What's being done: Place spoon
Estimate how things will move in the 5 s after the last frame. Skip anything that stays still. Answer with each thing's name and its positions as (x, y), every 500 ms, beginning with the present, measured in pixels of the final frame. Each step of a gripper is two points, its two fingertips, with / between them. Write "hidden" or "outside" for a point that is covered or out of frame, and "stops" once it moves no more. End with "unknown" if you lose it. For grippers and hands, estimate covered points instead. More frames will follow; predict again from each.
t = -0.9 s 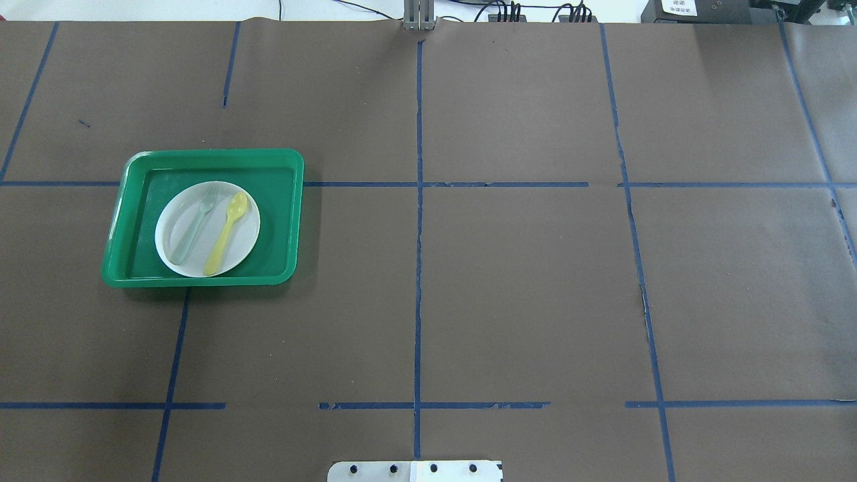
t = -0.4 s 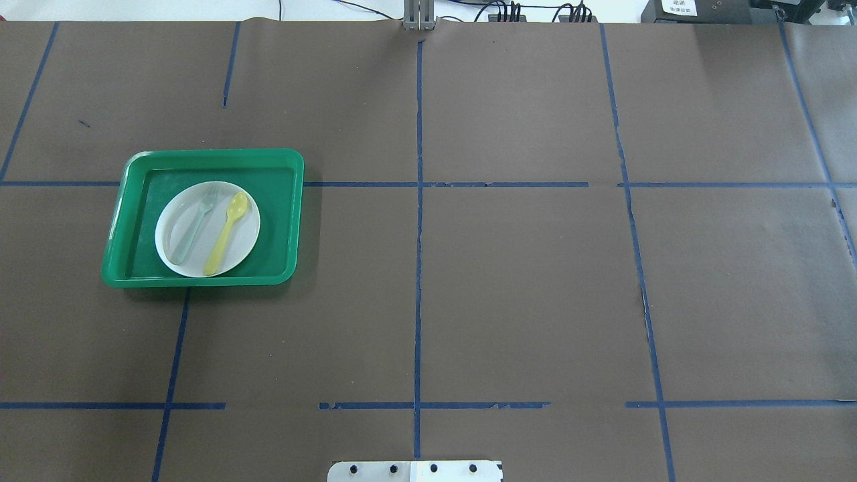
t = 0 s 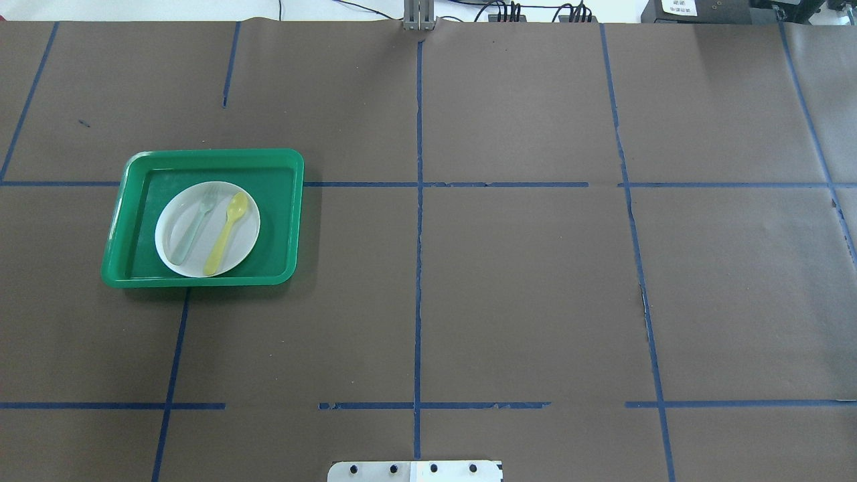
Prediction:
yellow plastic spoon: (228, 232) (228, 232) (228, 232) (228, 232) (228, 232) (228, 232) (228, 232) (228, 230) (220, 212) (266, 217) (274, 218)
robot's left gripper: outside outside/(26, 198) (123, 195)/(165, 212) (182, 215)/(215, 229) (203, 227)/(226, 237) (208, 229)/(231, 238) (215, 236)/(237, 244) (222, 238)/(230, 241) (216, 219)/(225, 221) (265, 223)/(274, 222) (274, 232)/(283, 231)

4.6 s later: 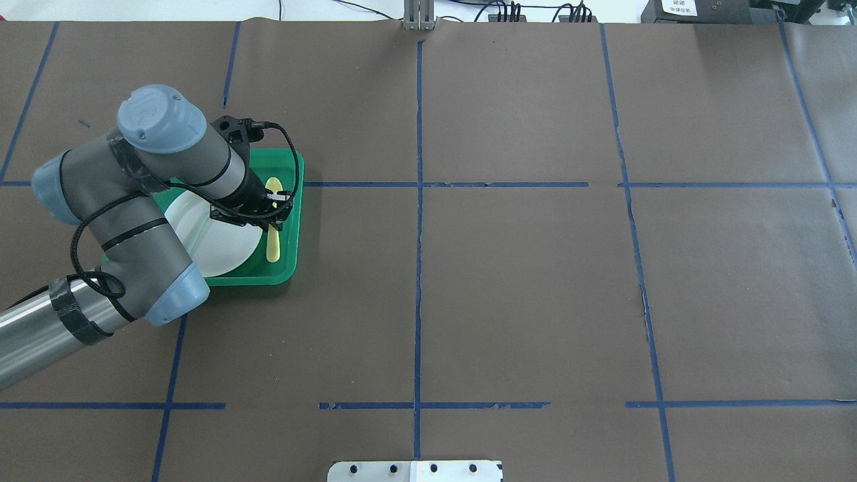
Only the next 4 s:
robot's left gripper: (268, 226)/(278, 225) (274, 232)/(283, 231) (272, 228)/(281, 227) (267, 223)/(278, 222) (259, 219)/(286, 218) (232, 198)/(275, 195) (106, 157)/(157, 164) outside outside

